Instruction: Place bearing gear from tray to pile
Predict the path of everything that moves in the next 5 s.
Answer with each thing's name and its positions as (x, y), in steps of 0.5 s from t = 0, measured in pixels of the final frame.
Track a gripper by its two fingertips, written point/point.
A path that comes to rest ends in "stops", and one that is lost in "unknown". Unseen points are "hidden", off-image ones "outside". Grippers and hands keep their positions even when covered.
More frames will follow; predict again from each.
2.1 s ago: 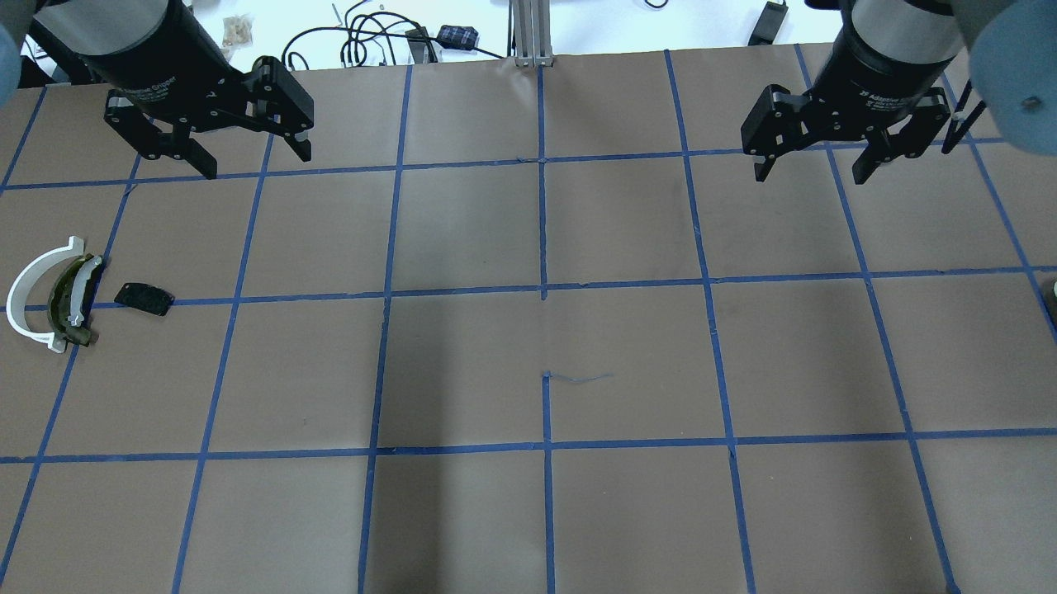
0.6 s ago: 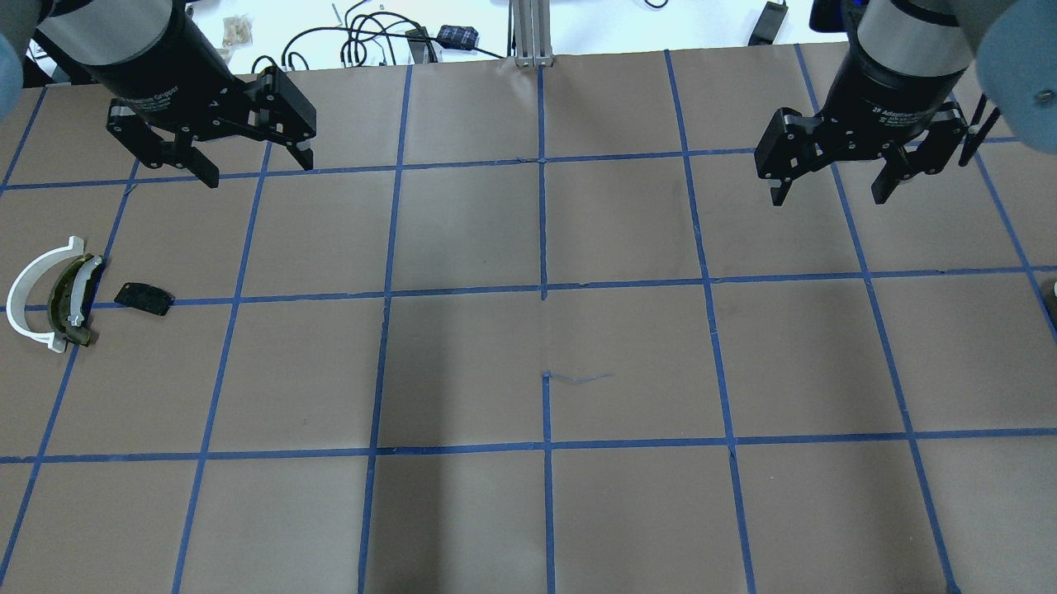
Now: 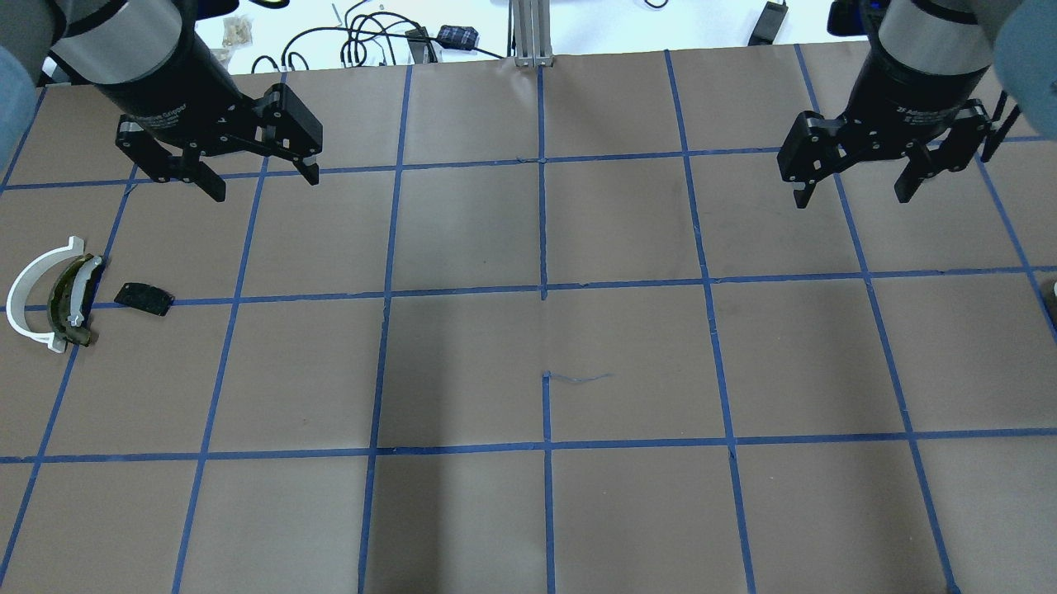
small black bearing gear: hidden hidden hidden hidden hidden hidden hidden hidden hidden (981, 261) (831, 278)
robot's right gripper: (810, 199)/(906, 192) (1017, 203)/outside outside outside outside outside outside outside outside (1028, 260)/(1038, 258) (825, 251)/(835, 251)

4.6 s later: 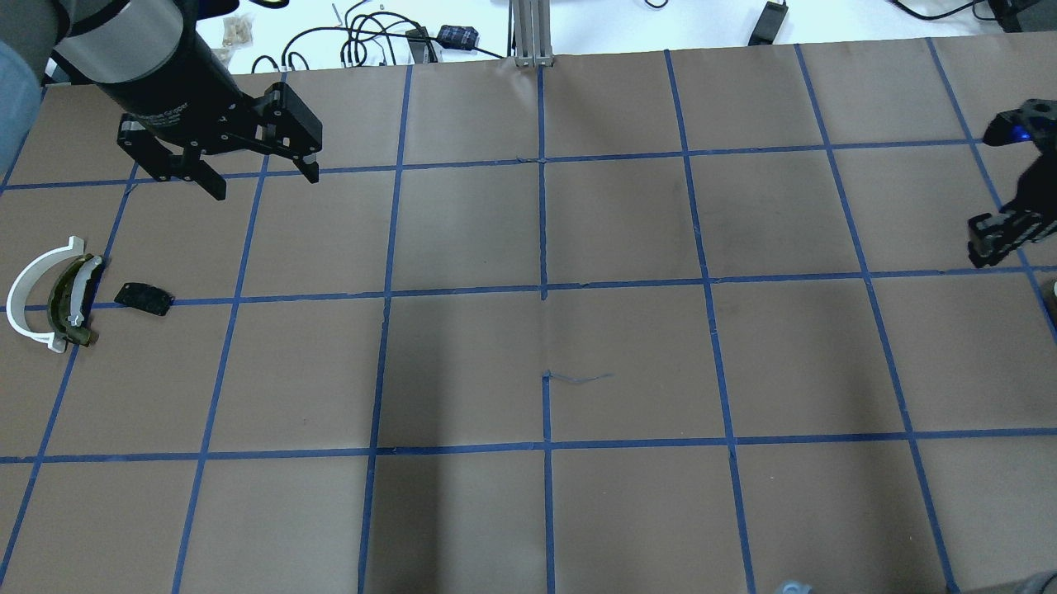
small black bearing gear: (981, 261) (800, 282) (620, 302) (551, 322) (548, 315) stops
robot's left gripper: (228, 193)/(313, 176) (228, 194)/(313, 178) (228, 195)/(313, 178) (227, 195)/(312, 178) (231, 198)/(316, 181) (243, 197)/(325, 181) (354, 200)/(425, 190) (486, 247)/(549, 240) (517, 295)/(577, 291) (515, 303)/(573, 300) (527, 311)/(577, 307)
robot's right gripper: (997, 255)/(1007, 253) (789, 255)/(799, 255) (612, 299)/(621, 299) (556, 327)/(565, 327) (548, 326)/(568, 326) (608, 269)/(669, 267) (814, 227)/(884, 213) (1027, 243)/outside outside outside outside

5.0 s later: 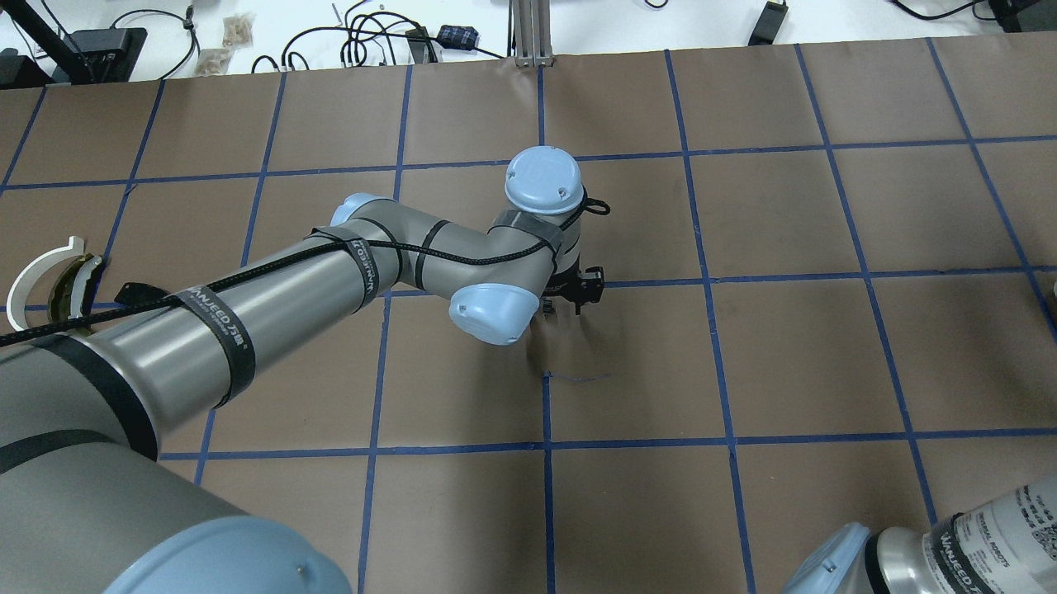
small black bearing gear: (548, 307) (548, 307) (539, 298) (424, 267) (276, 258) (213, 290) (150, 323) (125, 335) stops
small black bearing gear: hidden hidden hidden hidden hidden hidden (684, 231) (647, 251) (588, 284) (535, 314) (535, 314)
robot's left gripper: (527, 311)/(577, 307) (535, 316)/(568, 314) (543, 302)/(552, 301) (439, 249)/(448, 248) (224, 264)/(233, 264) (123, 313)/(132, 314) (124, 336)/(132, 337) (110, 329)/(139, 332) (92, 293)/(138, 301) (151, 260)/(203, 266) (241, 254)/(299, 255)
robot's right gripper: outside outside outside outside outside (977, 212)/(998, 209) (756, 222)/(776, 222) (597, 258)/(614, 259) (550, 298)/(565, 298) (538, 307)/(569, 305) (592, 239)/(659, 237)

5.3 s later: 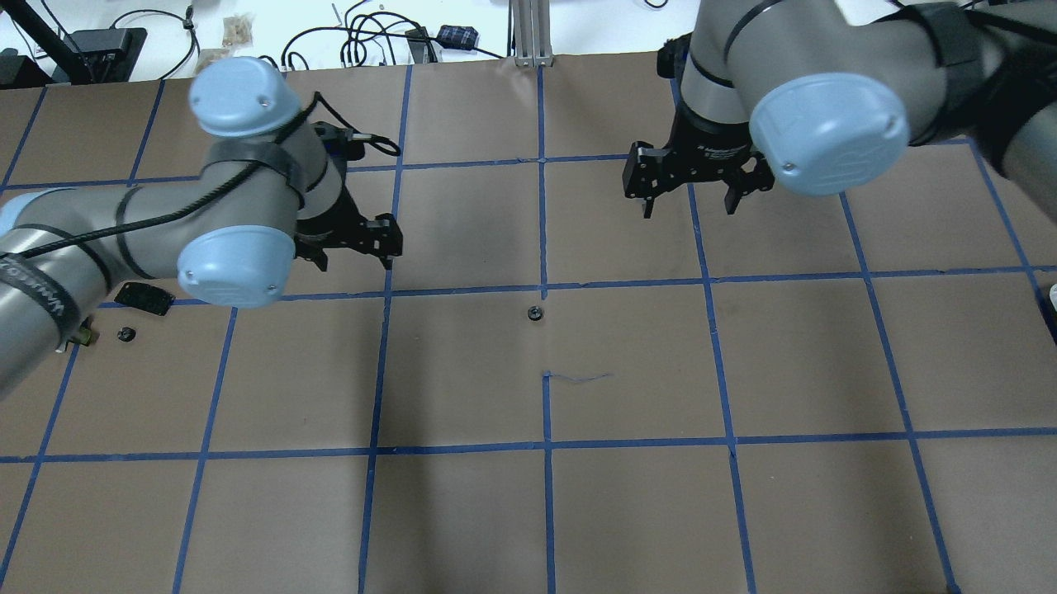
small black bearing gear: (535, 314) (535, 314) (535, 314) (535, 314) (539, 312) (540, 312) (546, 308) (549, 307) (550, 307) (544, 306) (488, 296)
robot's left gripper: (324, 265)/(383, 263) (475, 303)/(531, 295) (513, 309)/(562, 302) (516, 326)/(554, 321) (529, 315)/(546, 313) (535, 312)/(541, 311) (538, 308)/(539, 307) (530, 305)/(551, 302) (516, 312)/(568, 305) (528, 315)/(557, 311) (505, 304)/(520, 303)
robot's right gripper: (652, 215)/(728, 210) (717, 189)/(807, 185) (728, 181)/(824, 178) (722, 176)/(815, 173) stops

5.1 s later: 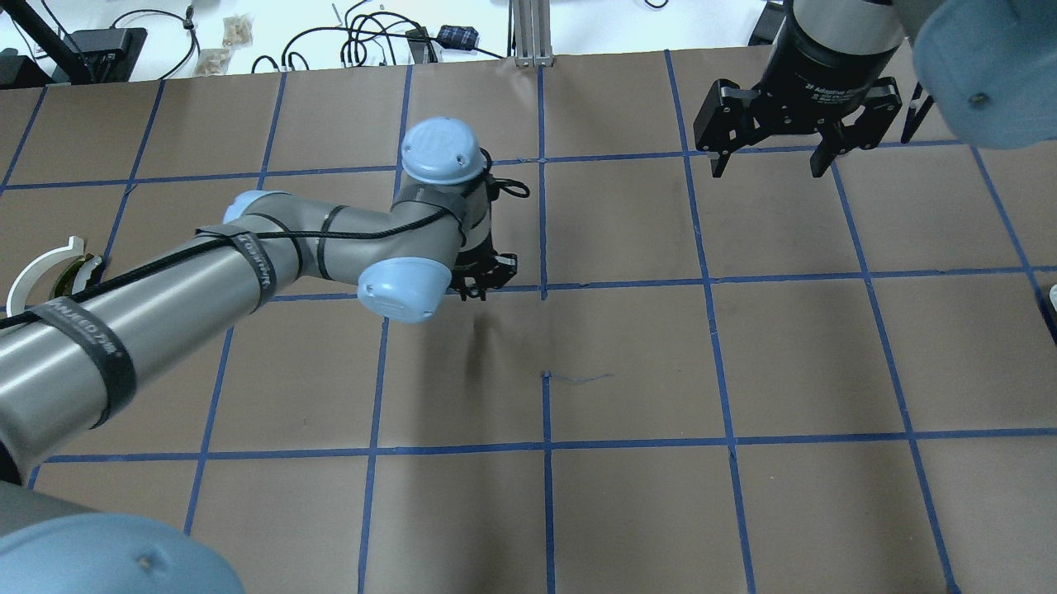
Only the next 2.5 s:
small black bearing gear: (472, 294) (269, 275) (134, 321) (140, 332) stops
robot's left gripper: (468, 295)/(483, 295) (250, 275)/(266, 276) (131, 322)/(145, 324) (130, 329)/(145, 331) (111, 295)/(164, 296) (140, 225)/(213, 219)

